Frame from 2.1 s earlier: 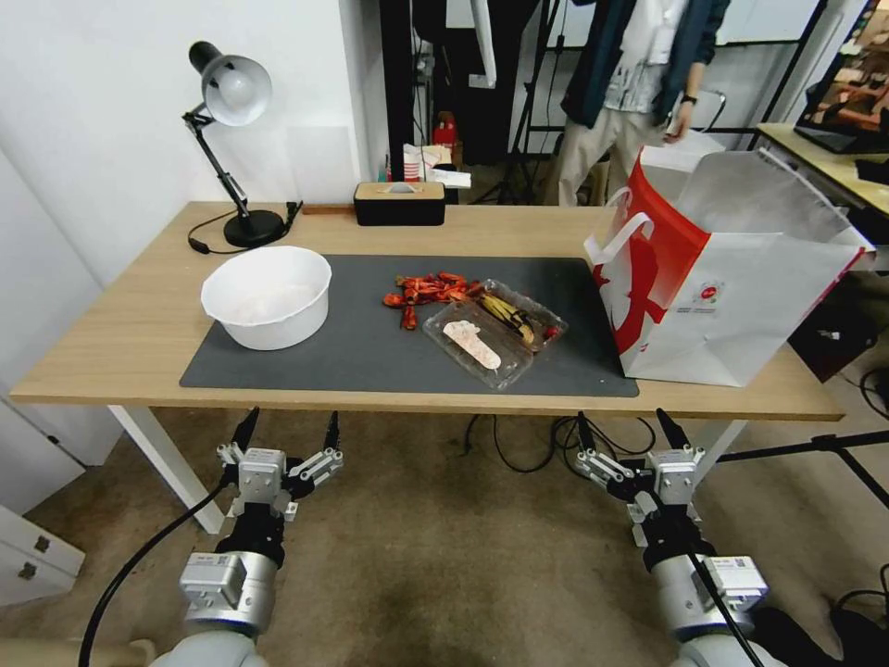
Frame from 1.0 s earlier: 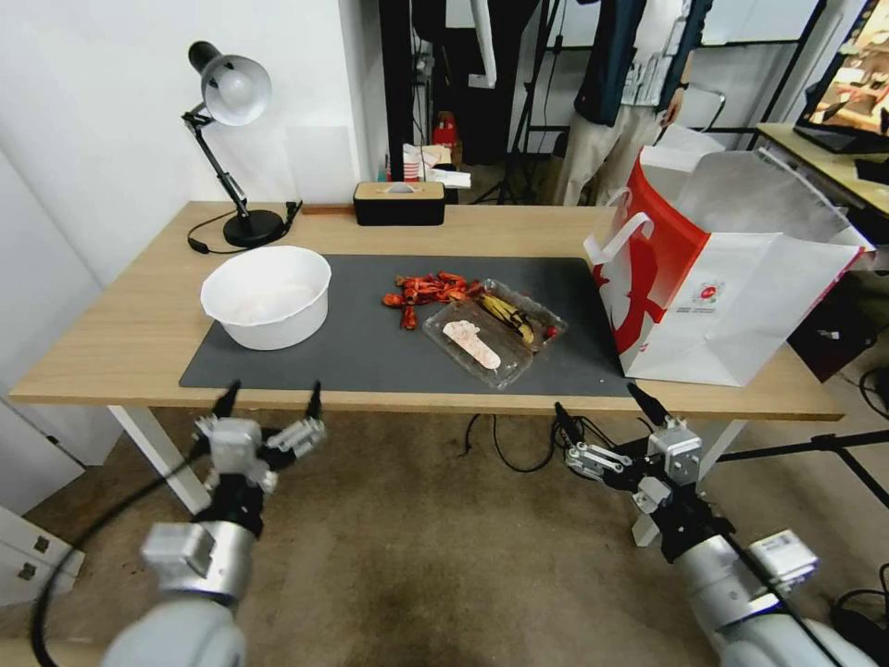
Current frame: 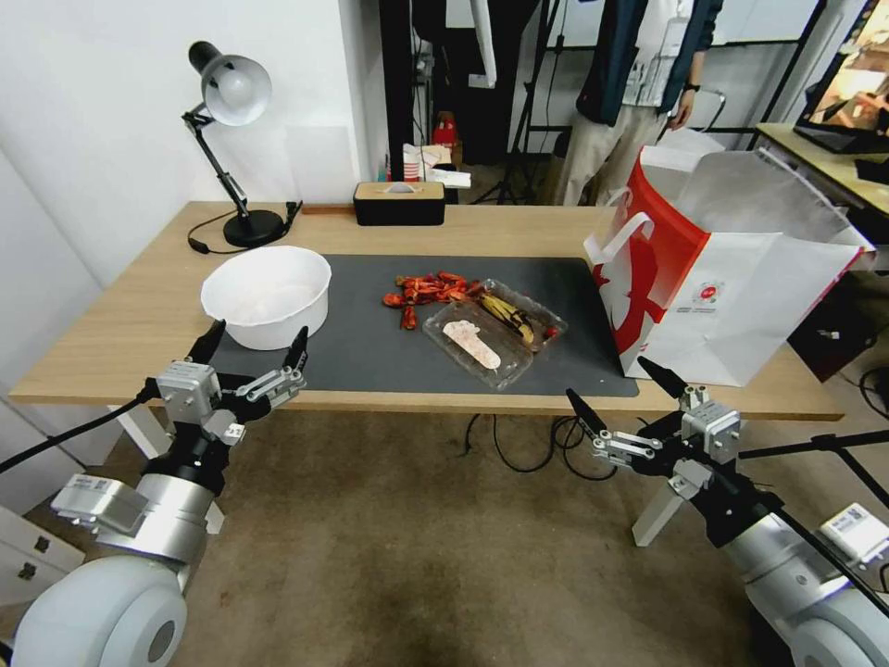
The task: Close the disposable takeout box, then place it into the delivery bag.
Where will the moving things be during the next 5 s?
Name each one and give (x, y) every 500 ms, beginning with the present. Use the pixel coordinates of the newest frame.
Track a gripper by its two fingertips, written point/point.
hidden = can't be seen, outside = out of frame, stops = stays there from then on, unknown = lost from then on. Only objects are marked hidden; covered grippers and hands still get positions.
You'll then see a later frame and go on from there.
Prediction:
robot's left gripper: (225, 322)/(304, 328) (250, 345)/(324, 356) (258, 358)/(332, 369) (253, 361)/(327, 370) (249, 364)/(324, 372) (248, 365)/(324, 373) (245, 362)/(321, 370) (242, 360)/(318, 367) (240, 358)/(317, 365) stops
robot's right gripper: (641, 357)/(571, 389) (632, 355)/(565, 387) (605, 321)/(555, 354) (564, 287)/(517, 304) (546, 306)/(499, 315) (538, 328)/(491, 335) (534, 332)/(487, 337) (533, 340)/(485, 345) (524, 341)/(477, 343) (513, 340)/(466, 338) (494, 342)/(447, 338)

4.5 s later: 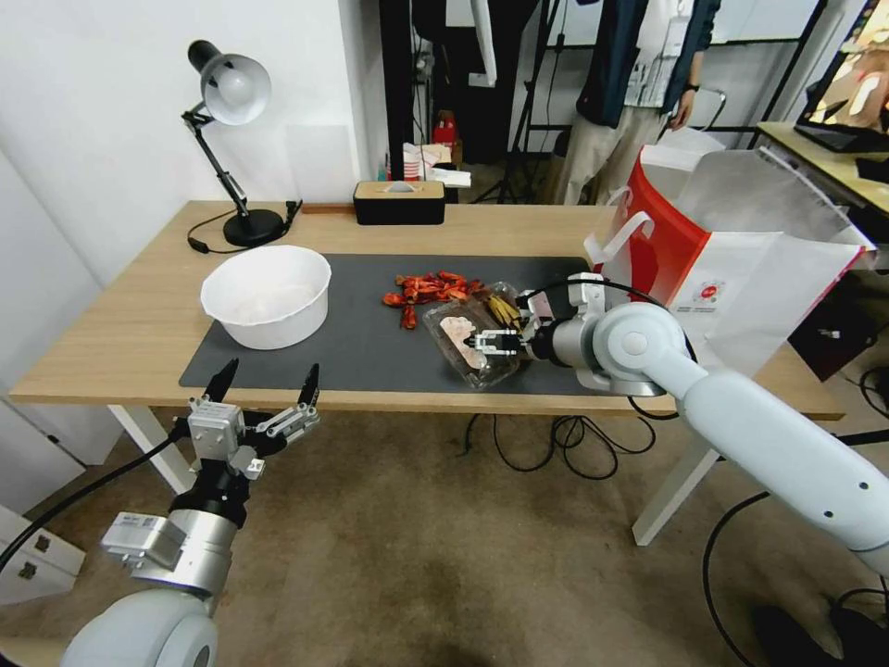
clear plastic takeout box: (490, 333) (480, 333) (469, 333) (460, 333) stops
robot's left gripper: (238, 359)/(315, 365) (234, 359)/(312, 364) (231, 357)/(309, 362) (229, 357)/(308, 361) (230, 356)/(308, 361) (231, 347)/(309, 353) (239, 348)/(315, 356) (261, 349)/(334, 357) (344, 349)/(388, 327) (403, 382)/(445, 348) (434, 380)/(473, 341)
robot's right gripper: (513, 340)/(466, 338) (494, 342)/(447, 338) (475, 344)/(427, 341) (467, 344)/(419, 342) (484, 320)/(434, 318) (570, 270)/(518, 294) (663, 342)/(598, 358) (672, 374)/(607, 383) (675, 380)/(610, 388) (686, 391)/(617, 398) (696, 397)/(625, 403)

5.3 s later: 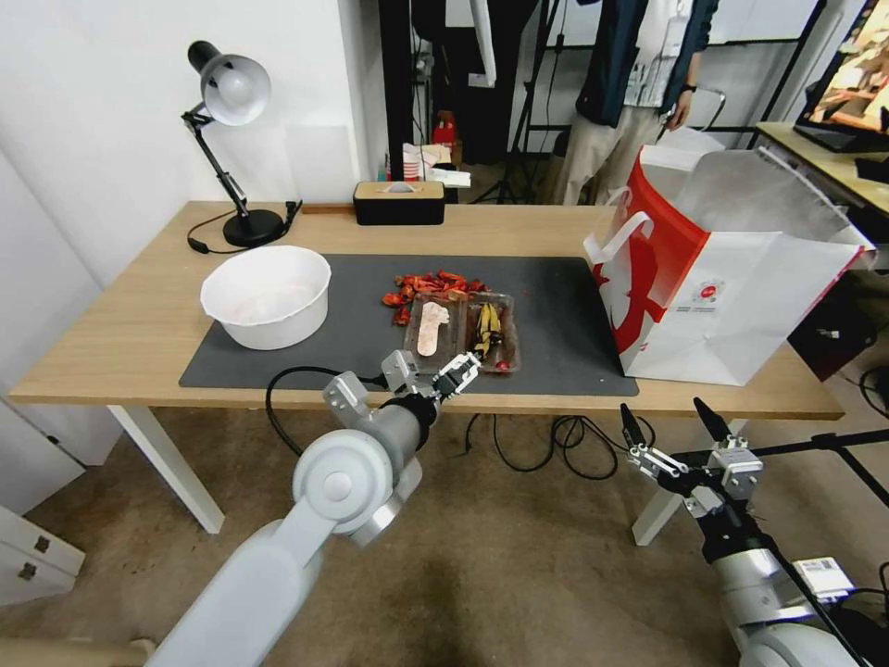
clear plastic takeout box: (461, 333) (461, 333) (461, 333) (461, 332) (464, 327) (473, 322) (483, 324) (489, 327) stops
robot's left gripper: (444, 388)/(483, 351) (455, 384)/(493, 347) (453, 378)/(489, 340) (444, 374)/(479, 335) (446, 362)/(479, 322) (439, 337)/(469, 296) (472, 321)/(504, 280) (519, 315)/(560, 277) (506, 269)/(551, 274) (504, 315)/(510, 327) (503, 337)/(503, 337)
robot's right gripper: (699, 398)/(627, 403) (701, 399)/(629, 405) (698, 398)/(627, 404) (692, 402)/(621, 408) (689, 404)/(618, 410) (687, 405)/(617, 412) (694, 405)/(621, 411) (714, 408)/(636, 413) (700, 393)/(623, 399) (693, 356)/(628, 358) (680, 324)/(636, 314)

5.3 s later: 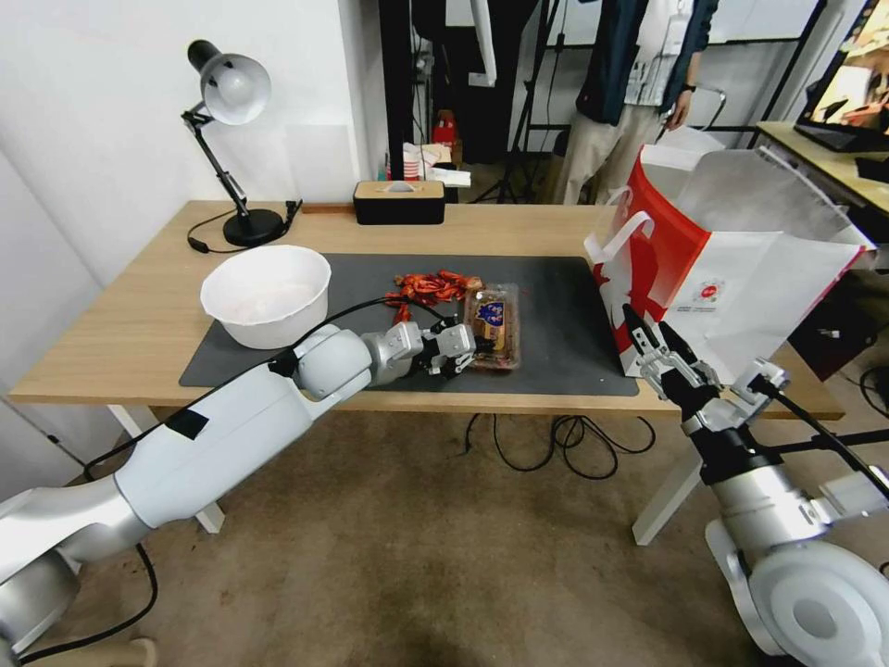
robot's right gripper: (665, 320)/(632, 302) (641, 311)/(616, 285) (585, 313)/(558, 288) (561, 310)/(526, 283) (544, 323)/(507, 296) (518, 328)/(477, 305) (513, 339)/(473, 313) (508, 339)/(469, 314) (505, 335)/(466, 310) (500, 337)/(473, 319) (497, 333)/(492, 329)

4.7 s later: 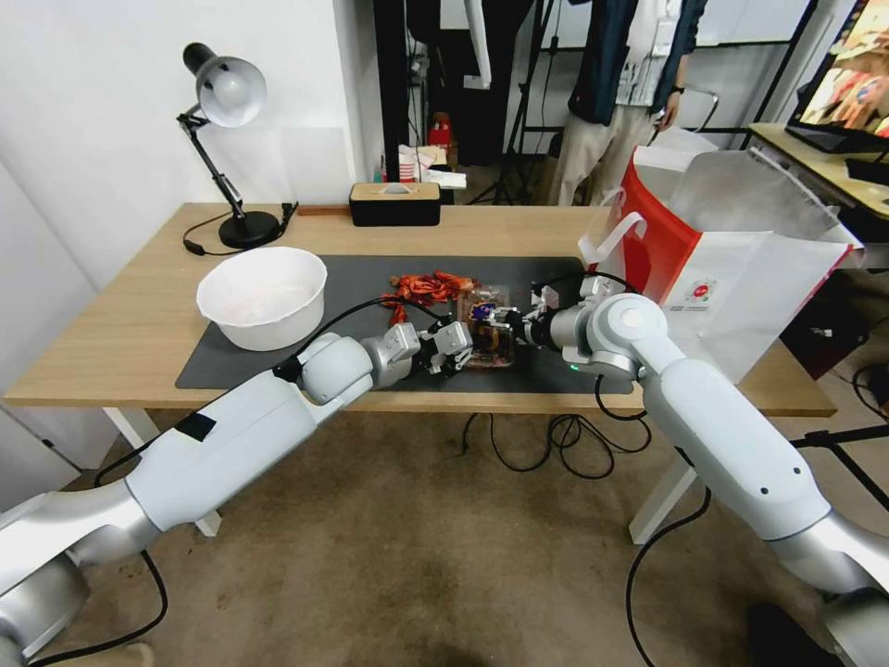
clear plastic takeout box: (485, 327) (489, 328) (493, 294) (497, 259) (501, 225) (671, 158) (743, 153) (711, 206) hidden hidden hidden
robot's left gripper: (491, 339)/(492, 340) (485, 334)/(485, 334) (438, 326)/(438, 326) (400, 357)/(406, 364) (334, 363)/(370, 384) (291, 382)/(348, 408) (303, 388)/(359, 415) (299, 384)/(355, 412) (296, 378)/(354, 406) (271, 384)/(332, 404) (248, 398)/(313, 410)
robot's right gripper: (499, 336)/(481, 324) (495, 331)/(495, 330) (495, 321)/(494, 320) (489, 301)/(489, 301) (513, 218)/(512, 217) (721, 88)/(720, 88) (768, 156)/(767, 156) (776, 171)/(742, 164) (777, 128)/(701, 131) (703, 264)/(629, 281) (711, 382)/(636, 385)

